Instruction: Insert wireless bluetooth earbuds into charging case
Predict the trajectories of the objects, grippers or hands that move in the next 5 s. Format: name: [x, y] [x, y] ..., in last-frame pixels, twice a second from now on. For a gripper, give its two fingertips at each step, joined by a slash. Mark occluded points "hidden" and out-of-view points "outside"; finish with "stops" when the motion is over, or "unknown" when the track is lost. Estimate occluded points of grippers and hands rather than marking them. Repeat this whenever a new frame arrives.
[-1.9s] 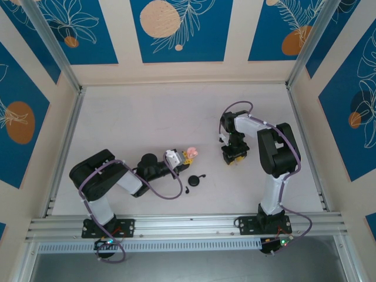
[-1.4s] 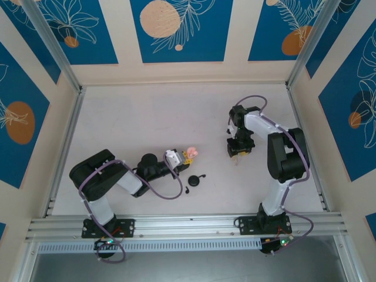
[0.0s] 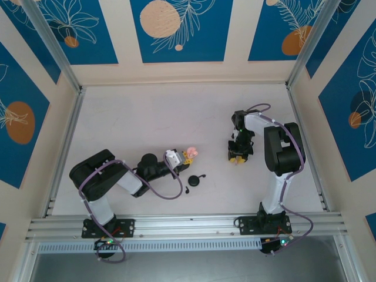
pink charging case: [192, 153] [192, 153] [193, 156] [197, 157] [201, 157] [201, 156] [202, 155] [202, 155] [203, 152] stops
robot's left gripper: [191, 156]/[193, 158] [191, 156]/[193, 158] [192, 159]/[193, 162] [198, 162]/[199, 164] [200, 161]/[201, 163] [201, 160]/[202, 162] [203, 158]/[204, 160] [203, 158]/[204, 160] [203, 155]/[204, 158] stops
robot's right gripper: [237, 161]/[242, 162] [238, 161]/[242, 161] [237, 157]/[240, 157] [225, 154]/[229, 153] [214, 150]/[218, 149] [211, 149]/[215, 148] [210, 149]/[214, 148] [209, 150]/[213, 149] [208, 150]/[212, 148] [208, 150]/[214, 148] [210, 147]/[218, 145]

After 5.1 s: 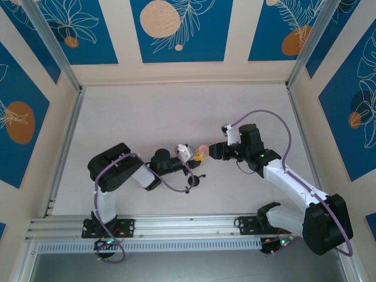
robot's right gripper: [211, 145]/[219, 144] [218, 141]/[224, 143] [209, 146]/[213, 149] [208, 145]/[211, 146] [208, 145]/[210, 147] [207, 147]/[210, 148] [208, 149]/[210, 150] [208, 149]/[210, 150] [208, 148]/[211, 149] [210, 148]/[213, 149] [217, 143]/[223, 145]

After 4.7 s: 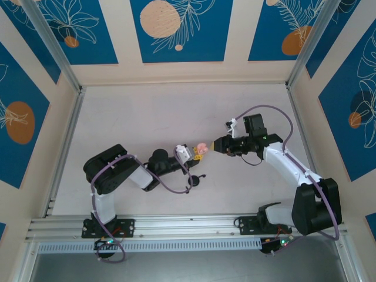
pink charging case: [202, 149] [196, 151] [192, 151] [191, 150] [190, 152] [189, 152] [189, 153] [188, 152] [187, 151] stops
robot's left gripper: [202, 152]/[203, 154] [194, 155]/[196, 157] [191, 153]/[192, 155] [190, 153]/[192, 155] [189, 154]/[191, 156] [188, 155]/[190, 157] [188, 155]/[190, 157] [187, 154]/[189, 157] [186, 154]/[188, 156] stops
robot's right gripper: [214, 146]/[218, 148] [218, 140]/[224, 141] [214, 137]/[220, 137] [210, 141]/[215, 142] [206, 147]/[211, 146] [210, 147]/[215, 147] [214, 148]/[221, 151] [211, 147]/[218, 150] [208, 141]/[214, 143] [210, 144]/[218, 145] [210, 146]/[216, 146]

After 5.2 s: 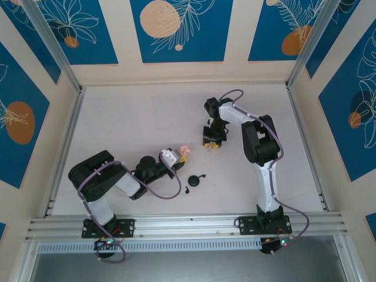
pink charging case: [185, 151] [184, 152] [186, 155] [191, 156] [193, 154] [193, 153] [193, 153] stops
pink earbud: [209, 149] [209, 149] [210, 151] hidden hidden hidden hidden hidden hidden hidden [197, 148]
robot's left gripper: [184, 153]/[185, 156] [184, 154]/[185, 156] [184, 158]/[186, 160] [190, 159]/[191, 161] [192, 157]/[194, 159] [193, 156]/[194, 158] [193, 155]/[195, 157] stops
robot's right gripper: [210, 146]/[216, 146] [211, 146]/[216, 147] [212, 148]/[216, 148] [210, 144]/[213, 144] [204, 144]/[207, 143] [199, 143]/[202, 142] [199, 144]/[202, 143] [199, 145]/[202, 144] [197, 148]/[201, 147] [197, 150]/[202, 149] [200, 143]/[206, 142]

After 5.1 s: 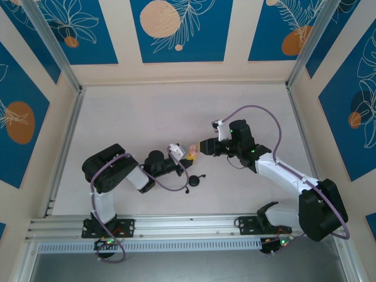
robot's right gripper: [201, 142]/[207, 141] [199, 144]/[204, 144] [196, 148]/[201, 148] [194, 147]/[198, 147] [196, 146]/[199, 147] [199, 143]/[201, 144] stops

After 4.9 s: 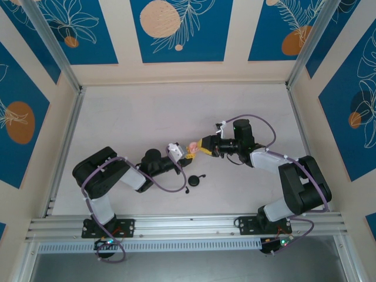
robot's right gripper: [199, 142]/[201, 145] [199, 144]/[202, 147] [200, 145]/[202, 147] [199, 147]/[202, 148] [200, 146]/[203, 148] [200, 146]/[203, 147] [201, 145]/[204, 145] [200, 144]/[204, 145] [200, 142]/[205, 143] [208, 136]/[214, 136] [200, 139]/[204, 138]

